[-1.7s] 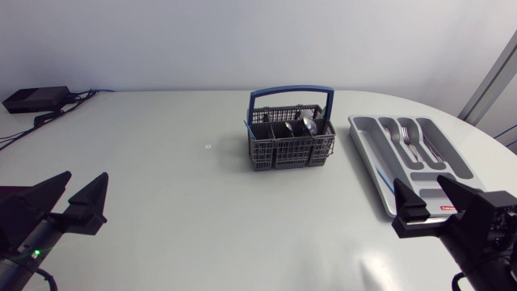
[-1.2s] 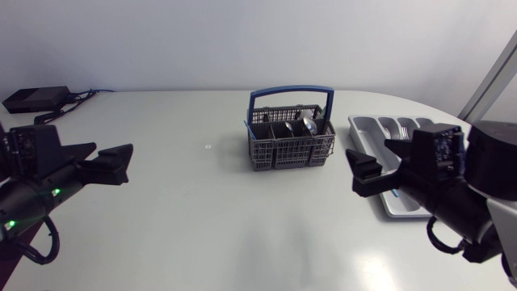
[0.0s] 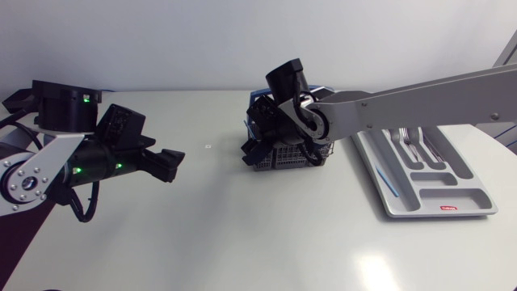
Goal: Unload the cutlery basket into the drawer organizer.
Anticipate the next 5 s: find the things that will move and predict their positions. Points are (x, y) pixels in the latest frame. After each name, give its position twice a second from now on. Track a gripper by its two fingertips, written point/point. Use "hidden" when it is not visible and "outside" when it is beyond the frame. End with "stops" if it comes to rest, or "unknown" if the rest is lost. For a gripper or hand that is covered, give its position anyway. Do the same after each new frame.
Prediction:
blue straw: (255, 141) (255, 140) (257, 106) (307, 98) (387, 132) (398, 167) (387, 188) stops
robot's left gripper: (156, 140)/(187, 156) (160, 139)/(191, 155) (163, 140)/(194, 157) (170, 140)/(201, 159) (191, 133)/(220, 153) (202, 133)/(229, 155) (217, 128)/(243, 155) (222, 132)/(247, 159) stops
robot's right gripper: (245, 150)/(264, 133) (248, 138)/(253, 134) (247, 104)/(248, 103) (294, 74)/(295, 74) (391, 117)/(392, 117) (394, 153)/(395, 153) (381, 162)/(392, 161) (331, 148)/(350, 137) (299, 140)/(314, 128) (308, 128)/(322, 119) (312, 123)/(318, 119)

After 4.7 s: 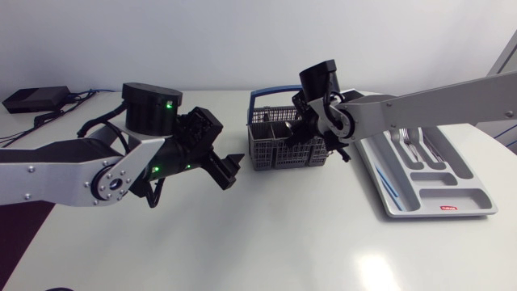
large metal spoon: hidden hidden hidden (331, 105) (325, 108) (319, 127) (316, 135) (312, 136) (302, 96) (300, 89) (298, 88)
robot's left gripper: (222, 129)/(247, 157) (222, 130)/(247, 158) (226, 132)/(250, 161) (248, 124)/(272, 156) (282, 140)/(301, 174) (300, 162)/(311, 188) (304, 173)/(306, 179) (307, 161)/(307, 161) (295, 129)/(296, 129) stops
robot's right gripper: (306, 128)/(320, 119) (317, 124)/(321, 122) (324, 116)/(327, 114) (321, 79)/(324, 77) (307, 98)/(309, 96) (295, 110)/(297, 109) (294, 114)/(296, 112) (307, 93)/(326, 83) (287, 108)/(307, 102) (287, 93)/(300, 91) (291, 94)/(293, 94)

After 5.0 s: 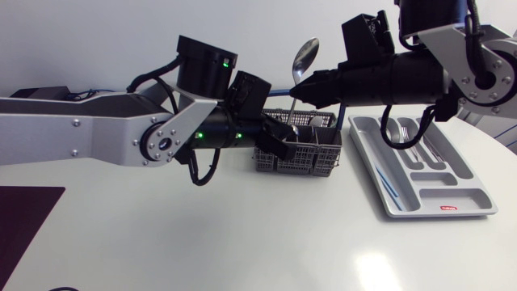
large metal spoon: (298, 88) (324, 95) (390, 119) (416, 119) (406, 134) (399, 145) stops
small metal teaspoon: (297, 141) (297, 141) (297, 141) (297, 141) (297, 141) (297, 141) hidden hidden hidden hidden (302, 104)
robot's left gripper: (295, 129)/(295, 129) (283, 105)/(306, 119) (259, 97)/(285, 116) (239, 102)/(263, 122) (235, 107)/(259, 127) (262, 119)/(287, 132) (283, 120)/(308, 124) (293, 125)/(312, 126) (303, 127)/(307, 127) (309, 115)/(311, 115) (310, 72)/(312, 72)
robot's right gripper: (291, 94)/(293, 94) (303, 93)/(304, 93) (390, 121)/(391, 121) (412, 116)/(413, 116) (402, 136)/(402, 136) (390, 145)/(398, 145) (384, 134)/(408, 133) (373, 136)/(400, 133) (372, 138)/(399, 135) (366, 140)/(393, 135) (344, 121)/(368, 109)

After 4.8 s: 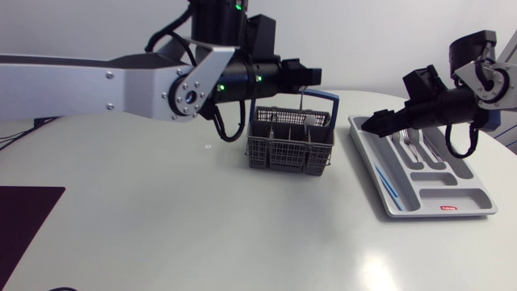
small metal teaspoon: (302, 91) (302, 123) (303, 145) (305, 151) (307, 157) (375, 162) (455, 164) (464, 187) (464, 195) hidden hidden
robot's left gripper: (311, 72)/(313, 72) (310, 99)/(312, 99) (310, 117)/(311, 117) (312, 124)/(313, 124) (311, 125)/(322, 123) (293, 93)/(319, 91) (295, 116)/(321, 121) (295, 120)/(320, 126) (296, 112)/(322, 122) (296, 127)/(318, 137) (299, 123)/(316, 129)
robot's right gripper: (359, 129)/(385, 122) (315, 137)/(332, 120) (297, 154)/(304, 143) (300, 153)/(301, 151) (300, 160)/(301, 160) (361, 168)/(361, 168) (450, 168)/(450, 168) (460, 191)/(460, 191) (459, 199)/(464, 195) (455, 200)/(481, 180) (429, 191)/(457, 168)

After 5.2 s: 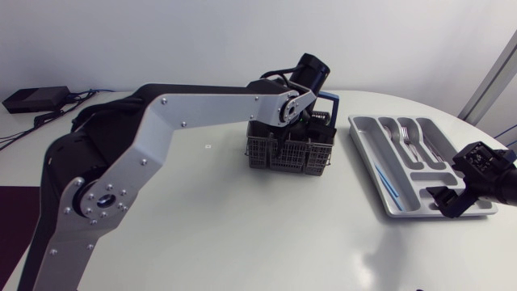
small metal teaspoon: (322, 130) (322, 130) hidden (313, 94) (318, 120) (322, 145) (325, 157) (326, 164) (373, 169) (421, 179) (469, 189)
robot's left gripper: (300, 123)/(315, 128) (303, 127)/(311, 129) (304, 130)/(307, 131) (307, 107)/(309, 108) (336, 102)/(337, 103) (333, 136)/(334, 137) (337, 143)/(338, 144) (332, 141)/(340, 144) (293, 95)/(315, 99) (254, 100)/(276, 107) (233, 114)/(253, 121)
robot's right gripper: (424, 192)/(451, 169) (423, 194)/(451, 171) (421, 197)/(448, 174) (412, 196)/(440, 172) (377, 178)/(402, 151) (325, 184)/(337, 160) (313, 170)/(316, 160) (314, 169)/(314, 168) (366, 174)/(366, 174) (449, 183)/(449, 183) (459, 193)/(460, 192)

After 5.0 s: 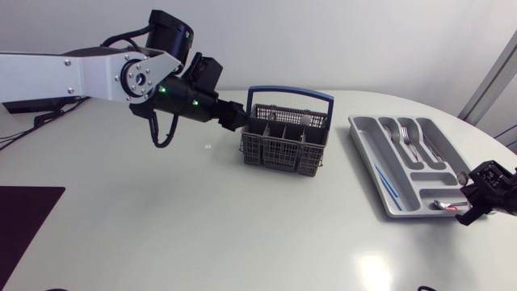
grey cutlery basket with blue handle: (286, 133) (286, 133) (286, 133) (285, 134) (284, 134) (279, 148) (280, 169) (281, 172) (279, 173) (276, 174) (274, 175)
small metal teaspoon: (469, 189) (453, 207) stops
robot's left gripper: (233, 114)/(253, 121) (219, 122)/(239, 128) (216, 127)/(235, 133) (222, 140)/(239, 147) (230, 137)/(247, 143) (217, 144)/(234, 150) (203, 152)/(221, 162) (201, 168)/(217, 185) (220, 193)/(226, 204) (231, 200)/(235, 206) (226, 178)/(230, 182)
robot's right gripper: (459, 193)/(460, 192) (459, 200)/(473, 191) (387, 172)/(409, 156) (330, 132)/(350, 122) (317, 120)/(325, 116) (316, 132)/(320, 129) (320, 162)/(333, 153) (354, 156)/(374, 146) (336, 138)/(339, 137) (317, 141)/(318, 140) (323, 164)/(324, 164)

